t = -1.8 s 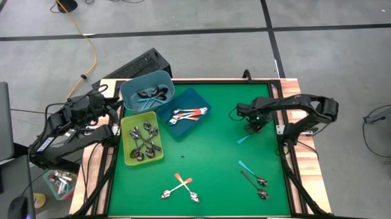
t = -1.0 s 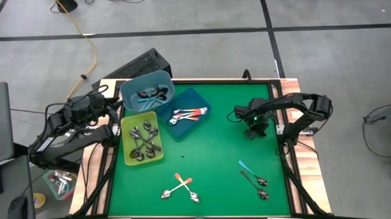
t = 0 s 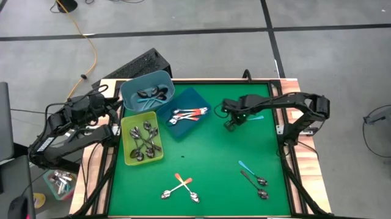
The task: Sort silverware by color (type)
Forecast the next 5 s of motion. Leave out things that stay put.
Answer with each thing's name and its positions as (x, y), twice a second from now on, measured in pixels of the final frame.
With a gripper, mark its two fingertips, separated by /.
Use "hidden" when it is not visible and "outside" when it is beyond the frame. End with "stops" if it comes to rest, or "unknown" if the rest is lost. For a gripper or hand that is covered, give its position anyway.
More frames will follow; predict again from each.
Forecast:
blue-handled spoon: (250, 119) (251, 119) (251, 119) (251, 120) (251, 122) (238, 123) (211, 120) (189, 103) (164, 90) (155, 86) (158, 87)
robot's left gripper: (120, 98)/(123, 101) (120, 99)/(123, 102) (120, 99)/(123, 102) (120, 99)/(123, 102) (119, 99)/(122, 101) (119, 99)/(122, 101) (119, 99)/(122, 101) (119, 97)/(122, 100) (117, 92)/(120, 95) (123, 95)/(124, 97) (130, 97)/(131, 98)
robot's right gripper: (237, 122)/(237, 122) (238, 119)/(241, 114) (247, 122)/(249, 115) (247, 123)/(249, 117) (247, 122)/(247, 121) (236, 122)/(236, 122) (208, 123)/(208, 123) (189, 100)/(189, 100) (158, 87)/(158, 87) (153, 84)/(153, 84) (157, 86)/(157, 86)

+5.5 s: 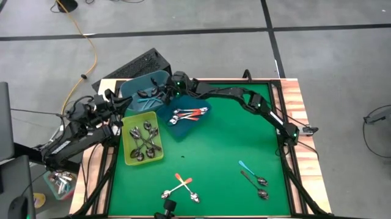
blue-handled spoon: (159, 88) (159, 89) (159, 90) (155, 93) (150, 96) stops
robot's right gripper: (159, 89)/(159, 89) (160, 89)/(160, 88) (159, 90)/(161, 87) (160, 90)/(162, 86) (177, 81)/(180, 75) (214, 99)/(218, 93) (232, 138)/(235, 132) (197, 166)/(197, 159) (193, 180)/(191, 173) (200, 183)/(198, 176) (189, 178)/(186, 172)

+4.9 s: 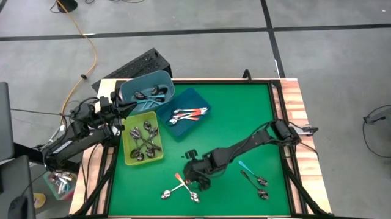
orange-handled silver spoon: (177, 189) (177, 189) (177, 189) (177, 189) (177, 189) (176, 188) (176, 187) (175, 184) (174, 183) (167, 167) (172, 123)
robot's right gripper: (190, 177)/(188, 171) (188, 183)/(184, 177) (184, 180)/(181, 174) (184, 180)/(181, 174) (177, 182)/(174, 175) (177, 190)/(173, 183) (176, 190)/(173, 183) (177, 185)/(175, 182) (176, 183)/(176, 183) (168, 168)/(168, 168) (176, 125)/(176, 124)

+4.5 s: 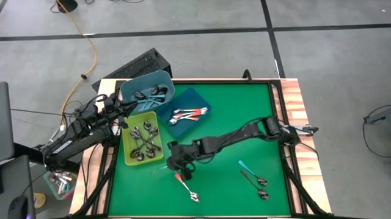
orange-handled silver spoon: (167, 167) (172, 123) (178, 112) (183, 110) (186, 109) (188, 107) (189, 107) stops
robot's right gripper: (168, 168)/(168, 168) (176, 125)/(176, 124) (185, 109)/(185, 109) (183, 110)/(183, 109) (188, 110)/(188, 110) (190, 108)/(190, 108) (192, 108)/(192, 108) (192, 108)/(193, 106) (186, 101)/(186, 97) (211, 109)/(213, 105) (241, 149)/(242, 144)

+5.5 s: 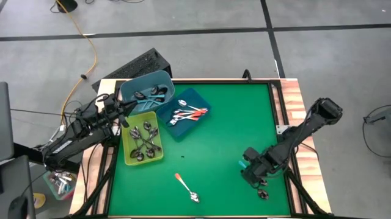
blue-handled spoon: (253, 173) (253, 173) (253, 173) (252, 173) (249, 170) (238, 163) (214, 145) (193, 121) (177, 104) (155, 92) (152, 87)
robot's right gripper: (249, 172)/(254, 166) (247, 174)/(253, 168) (253, 172)/(255, 169) (253, 169)/(253, 169) (246, 164)/(246, 164) (233, 156)/(233, 156) (208, 144)/(208, 144) (190, 116)/(190, 116) (177, 105)/(177, 105) (155, 88)/(155, 88) (154, 87)/(154, 87)

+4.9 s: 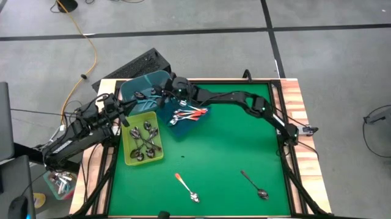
blue-handled spoon: (152, 87) (155, 86) (157, 88) (158, 88) (155, 93) (152, 98) stops
robot's right gripper: (153, 85)/(153, 85) (156, 85)/(156, 85) (158, 88)/(158, 88) (159, 87)/(160, 87) (158, 89)/(160, 86) (169, 80)/(172, 76) (212, 124)/(214, 119) (231, 174)/(234, 169) (250, 191)/(255, 184) (251, 187)/(257, 182) (253, 185)/(256, 181)

